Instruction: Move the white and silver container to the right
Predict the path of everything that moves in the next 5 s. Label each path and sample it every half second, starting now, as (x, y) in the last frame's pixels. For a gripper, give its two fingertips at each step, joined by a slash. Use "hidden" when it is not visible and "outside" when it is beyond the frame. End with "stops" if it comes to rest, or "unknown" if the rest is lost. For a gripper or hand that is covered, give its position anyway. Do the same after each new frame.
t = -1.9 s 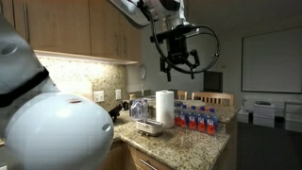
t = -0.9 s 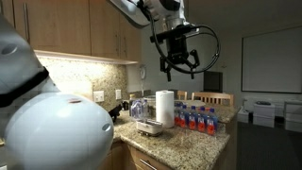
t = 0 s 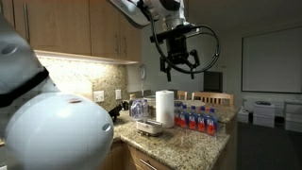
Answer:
gripper: (192, 79)/(171, 82) (191, 79)/(170, 81) (183, 74)/(165, 77) (178, 86)/(164, 85) (167, 98)/(154, 94) (165, 98)/(153, 94) (165, 98)/(153, 94) (167, 99)/(154, 95) (170, 106)/(157, 102) (170, 115)/(157, 112) (169, 114)/(157, 112)

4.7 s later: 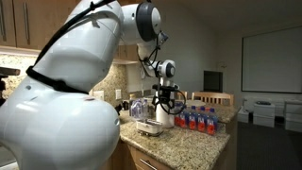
gripper: (168, 115)/(156, 112) (168, 113)/(157, 111) (165, 127)/(157, 123) (163, 132)/(157, 130) (158, 129)/(157, 128) (156, 128)/(156, 128) (155, 124)/(154, 123) (156, 121)/(155, 120) (157, 123)/(153, 121) (153, 124)/(145, 118) (150, 131)/(144, 124)

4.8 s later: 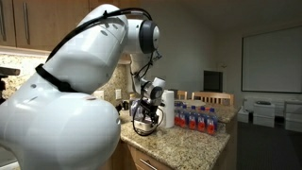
white and silver container: (144, 125) (144, 123) (144, 122) (144, 120) (142, 119) (141, 114) (144, 115) (151, 116) (161, 120) (171, 124) (180, 129)
gripper: (151, 127)/(144, 121) (148, 131)/(145, 124) (148, 129)/(147, 127) (148, 128)/(148, 128) (146, 126)/(146, 125) (146, 122)/(146, 121) (149, 124)/(148, 124) (159, 121)/(159, 121) (170, 126)/(170, 126) (183, 130)/(182, 130) (193, 132)/(192, 132)

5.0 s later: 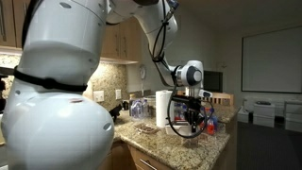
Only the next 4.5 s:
white and silver container: (180, 129) (183, 134) (182, 136) (183, 135) (182, 138) stops
gripper: (193, 132)/(192, 132) (196, 136)/(196, 136) (195, 140)/(195, 139) (197, 140)/(197, 139) (195, 146)/(195, 145) (198, 146)/(192, 143) (197, 140)/(184, 132) (193, 129)/(179, 122) (186, 119)/(170, 118) (186, 118)/(169, 118)

